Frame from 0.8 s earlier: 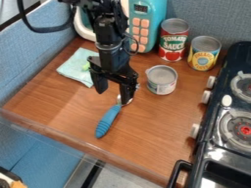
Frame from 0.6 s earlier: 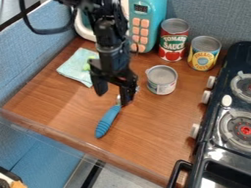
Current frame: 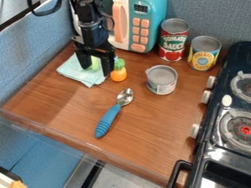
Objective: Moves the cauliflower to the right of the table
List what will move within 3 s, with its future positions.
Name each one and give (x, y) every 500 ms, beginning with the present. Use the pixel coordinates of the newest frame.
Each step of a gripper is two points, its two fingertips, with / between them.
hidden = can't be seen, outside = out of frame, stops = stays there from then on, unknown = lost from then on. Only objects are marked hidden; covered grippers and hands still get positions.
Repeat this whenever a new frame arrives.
green toy cauliflower: (91, 64) (91, 64) (91, 64) (92, 63) (99, 52) (125, 72) (151, 109)
black robot gripper: (86, 68)/(107, 75) (83, 58)/(104, 66) (84, 61)/(103, 68) (86, 64)/(101, 71) (93, 53)/(109, 60) (118, 72)/(136, 81) (143, 108)/(161, 119)

